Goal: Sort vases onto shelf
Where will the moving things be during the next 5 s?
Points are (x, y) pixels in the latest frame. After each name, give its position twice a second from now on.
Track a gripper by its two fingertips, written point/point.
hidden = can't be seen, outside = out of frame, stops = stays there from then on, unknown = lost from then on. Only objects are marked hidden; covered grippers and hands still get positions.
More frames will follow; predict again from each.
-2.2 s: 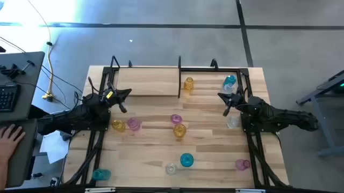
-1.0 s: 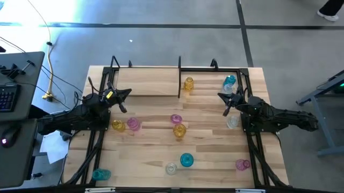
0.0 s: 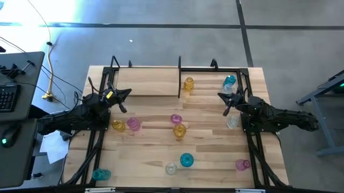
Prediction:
robot's right gripper: (218, 93)/(218, 93) (218, 93)/(218, 92) (218, 93)/(218, 93) (215, 102)/(215, 102) (218, 97)/(218, 97) (214, 95)/(214, 95) (201, 95)/(202, 92) (186, 109)/(187, 102) (175, 121)/(176, 112) (175, 123)/(176, 114) (175, 121)/(176, 116)

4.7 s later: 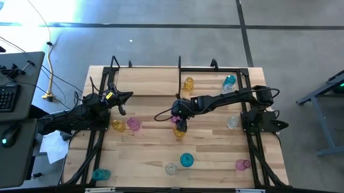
pink glass vase: (176, 120) (175, 119) (170, 114) (165, 99) (163, 91) (164, 89) (164, 87) (164, 87) (166, 87) hidden hidden
robot's right gripper: (175, 122)/(176, 115) (175, 119)/(176, 115) (170, 113)/(170, 109) (165, 99)/(165, 95) (164, 90)/(163, 86) (165, 88)/(165, 84) (165, 88)/(165, 85) (165, 89)/(165, 83) (166, 87)/(166, 80) (165, 84)/(165, 77) (164, 87)/(164, 87)

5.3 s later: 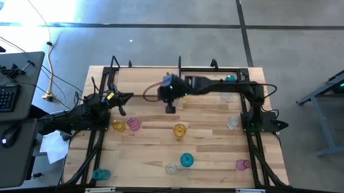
pink glass vase: (134, 124) (134, 124) (134, 124) (134, 124) (134, 124) (134, 124) (135, 125) (136, 124) (137, 118) (141, 100) (142, 77)
robot's left gripper: (134, 94)/(134, 94) (135, 96)/(135, 96) (135, 99)/(135, 100) (140, 108)/(140, 113) (130, 116)/(132, 123) (129, 116)/(131, 125) (132, 118)/(133, 123) (133, 118)/(134, 124) (132, 113)/(133, 117) (136, 93)/(137, 96) (138, 71)/(140, 75)
robot's right gripper: (158, 100)/(158, 99) (172, 108)/(172, 108) (177, 104)/(177, 104) stops

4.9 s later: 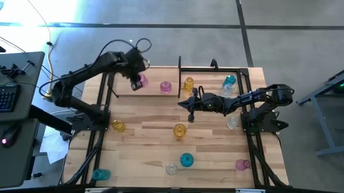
pink glass vase: (141, 80) (147, 66) (161, 66) (164, 68) stops
robot's left gripper: (138, 74)/(139, 78) (144, 61)/(146, 64) (158, 60)/(159, 63) (162, 62)/(163, 65) (164, 62)/(165, 66) (164, 62)/(165, 65) (163, 63)/(164, 66) (163, 63)/(165, 67) (165, 60)/(167, 65) (166, 56)/(168, 60) (165, 55)/(165, 56)

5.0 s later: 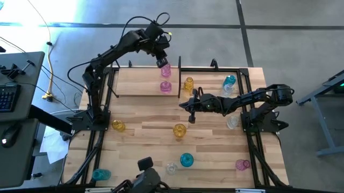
robot's left gripper: (165, 55)/(165, 56) (158, 60)/(158, 60) (157, 65)/(157, 65) (159, 65)/(159, 65) (160, 64)/(160, 64) (159, 67)/(159, 67) (161, 67)/(161, 67) (159, 68)/(159, 68) (158, 77)/(158, 77) (160, 84)/(160, 84) (161, 86)/(161, 86)
robot's right gripper: (179, 106)/(179, 106) (179, 107)/(179, 107) (178, 106)/(178, 106) (178, 106)/(178, 106) (178, 106)/(178, 106) (178, 107)/(178, 107) (178, 106)/(178, 106) (179, 106)/(179, 106) (184, 110)/(184, 110) (215, 138)/(216, 136) (242, 160)/(248, 155)

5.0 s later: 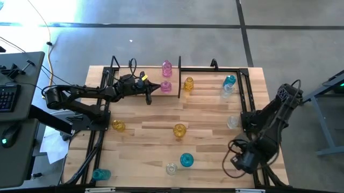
pink glass vase: hidden (242, 165) (242, 165) (228, 148) (214, 132) (200, 116) (192, 112) (183, 108) (177, 108) (174, 112) (172, 115)
robot's left gripper: (161, 86)/(161, 86) (161, 86)/(161, 86) (161, 86)/(161, 86) (161, 85)/(161, 85) (161, 86)/(161, 86) (161, 87)/(161, 87) (159, 90)/(159, 90) (158, 91)/(158, 91) stops
robot's right gripper: (242, 160)/(248, 155) (245, 166)/(250, 162) (245, 167)/(248, 163) (241, 166)/(244, 162) (228, 151)/(231, 147) (202, 115)/(204, 111) (184, 102)/(184, 98) (180, 106)/(180, 101) (178, 109)/(178, 105) (175, 114)/(174, 110) (174, 115)/(173, 110)

